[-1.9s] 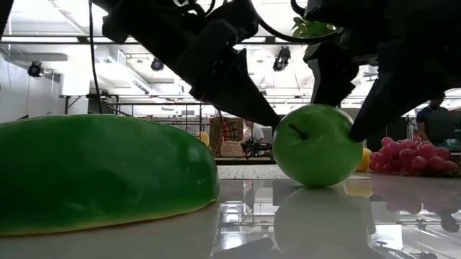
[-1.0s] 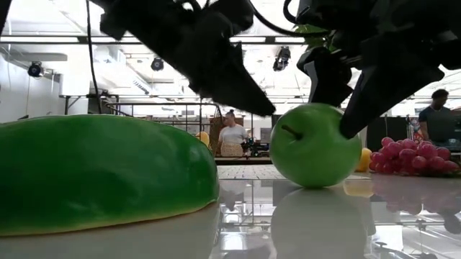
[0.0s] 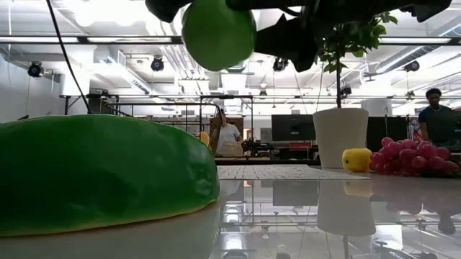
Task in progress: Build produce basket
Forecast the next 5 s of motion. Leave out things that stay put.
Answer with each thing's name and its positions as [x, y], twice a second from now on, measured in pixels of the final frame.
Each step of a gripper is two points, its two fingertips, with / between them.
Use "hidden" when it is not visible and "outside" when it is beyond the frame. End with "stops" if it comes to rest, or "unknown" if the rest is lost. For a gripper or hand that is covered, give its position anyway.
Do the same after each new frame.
green apple: [218, 32] [216, 27] [217, 29] [201, 88] [180, 134] [170, 150] [174, 150] [179, 149] [184, 150] [195, 149] [225, 147]
robot's left gripper: outside [220, 9]/outside [219, 17]/outside [218, 20]/[209, 2] [203, 35]/[184, 14] [173, 103]/[165, 103] [167, 71]/[159, 63] [156, 108]/[152, 107] [155, 113]/[152, 112] [162, 103]/[160, 101] [184, 92]/[183, 88]
robot's right gripper: [230, 8]/[236, 42] outside/[233, 33] outside/[234, 35] outside/[234, 37] [242, 32]/[246, 72] [240, 60]/[247, 89] [233, 69]/[243, 93] [180, 103]/[192, 109] [182, 118]/[182, 118] [172, 115]/[172, 115] [224, 99]/[224, 99]

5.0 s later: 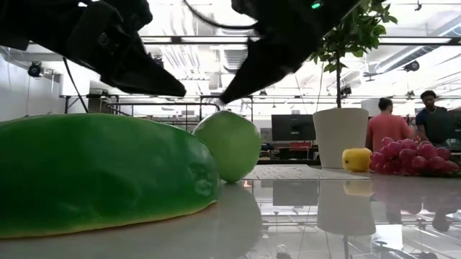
green apple: [225, 147] [209, 147] [212, 147] [215, 147] [219, 105] [224, 53] [228, 0] stops
robot's left gripper: [184, 92]/[183, 88] [196, 113]/[194, 113] [192, 122]/[191, 122] [193, 118]/[192, 119] [184, 2]/[179, 1] outside outside outside outside outside/[219, 11] outside/[218, 14]
robot's right gripper: [224, 99]/[224, 99] [253, 102]/[253, 106] [211, 129]/[227, 136] [207, 129]/[222, 138] [216, 44]/[226, 75] outside/[241, 34] outside/[235, 12] stops

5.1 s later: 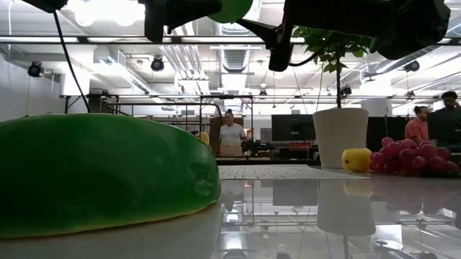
green apple: [227, 0] [227, 0] [224, 4] [220, 7] [205, 47] [189, 87] [174, 127] [184, 135] [194, 142] [199, 147] [197, 148]
robot's left gripper: outside/[219, 12] outside/[219, 9] outside/[219, 8] outside/[216, 2] [183, 37]/[188, 38] [167, 94]/[169, 87] [172, 123]/[174, 120] [180, 132]/[183, 130] [189, 140]/[193, 139] stops
robot's right gripper: outside/[233, 10] outside/[233, 13] outside/[233, 24] outside/[243, 24] outside/[277, 22] [291, 44]/[290, 73] [288, 59]/[289, 85] [287, 56]/[288, 83] [285, 53]/[286, 81] stops

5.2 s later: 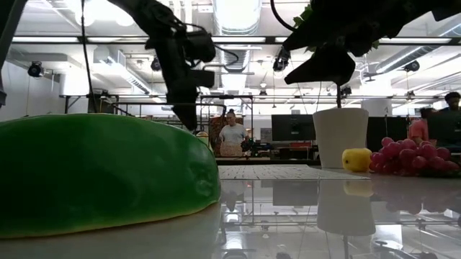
robot's left gripper: [191, 130]/[193, 128] [211, 52]/[207, 37] [199, 5]/outside [190, 6]/outside [188, 9]/outside [188, 9]/outside [188, 7]/outside [188, 6]/outside [188, 4]/outside [188, 7]/outside [188, 8]/outside
robot's right gripper: [283, 49]/[285, 80] [280, 47]/[285, 81] [276, 89]/[297, 115] [332, 133]/[357, 127] [355, 147]/[348, 140] [367, 153]/[352, 144] [358, 159]/[344, 150] [355, 157]/[347, 152] [333, 130]/[332, 130] [346, 128]/[342, 127] [358, 150]/[347, 140]

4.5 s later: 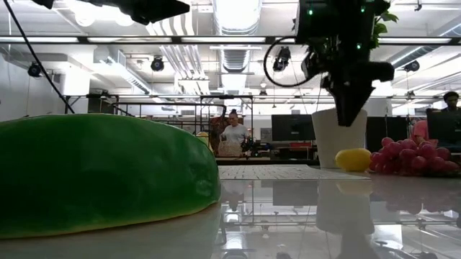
yellow lemon: [354, 160] [354, 160] [354, 160] [323, 127] [291, 95] [246, 56] [210, 25] [209, 26] [209, 28] [205, 40] [190, 64]
robot's left gripper: [188, 7]/outside [188, 8]/outside [188, 8]/outside [188, 5]/outside [189, 5]/outside outside [219, 16]/outside [214, 9]/outside [213, 8]/[210, 1] [214, 14]/[212, 6] [185, 55]/[188, 54]
robot's right gripper: [346, 128]/[342, 127] [358, 150]/[347, 140] [359, 164]/[352, 154] [351, 158]/[348, 154] [290, 90]/[288, 94] [221, 21]/[222, 29] [212, 17]/[213, 26] [211, 22]/[211, 30] [211, 21]/[211, 33] [213, 9]/[213, 31] [248, 14]/[251, 37]

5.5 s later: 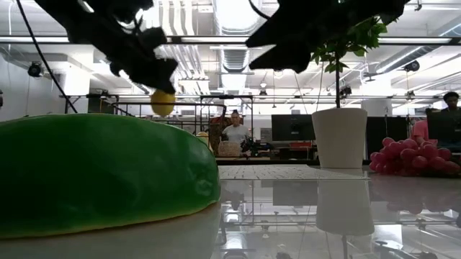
robot's left gripper: [168, 90]/[173, 91] [170, 107]/[176, 109] [168, 107]/[177, 109] [177, 81]/[185, 80] [183, 60]/[189, 58] [183, 59]/[190, 58] [183, 60]/[189, 58] [182, 63]/[188, 62] stops
robot's right gripper: [246, 46]/[250, 66] [245, 52]/[249, 71] [245, 49]/[250, 73] [273, 81]/[286, 106] [319, 68]/[332, 101] [407, 53]/[431, 76] outside outside outside outside outside

